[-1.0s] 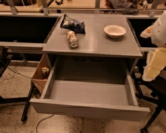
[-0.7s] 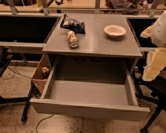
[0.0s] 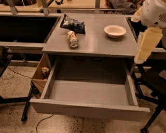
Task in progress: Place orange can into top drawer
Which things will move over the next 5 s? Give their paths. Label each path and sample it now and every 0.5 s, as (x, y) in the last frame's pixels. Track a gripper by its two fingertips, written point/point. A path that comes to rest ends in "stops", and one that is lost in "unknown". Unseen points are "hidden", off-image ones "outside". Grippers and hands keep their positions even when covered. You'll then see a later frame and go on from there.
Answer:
robot gripper with yellow fingers: (138, 62)/(132, 19) (124, 46)/(124, 7) (105, 37)/(111, 1) (88, 32)/(102, 3) (74, 27)/(91, 3) (70, 26)/(88, 3) (67, 24)/(85, 3) (63, 24)/(81, 5) (59, 30)/(77, 11) (56, 36)/(73, 19) (55, 39)/(73, 24)

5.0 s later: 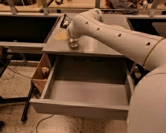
orange can: (73, 39) (73, 39) (73, 39) (71, 40) (72, 41) (71, 41) (71, 42) (70, 44) (66, 49) (62, 53) (59, 56)
robot gripper with yellow fingers: (55, 39)/(73, 24) (56, 41)/(73, 27) (58, 44)/(74, 30) (64, 45)/(75, 35) (68, 45)/(75, 38) (69, 47)/(76, 39) (70, 49)/(78, 40) (70, 52)/(77, 41) (67, 56)/(73, 44) (63, 59)/(68, 47) (60, 62)/(64, 50)

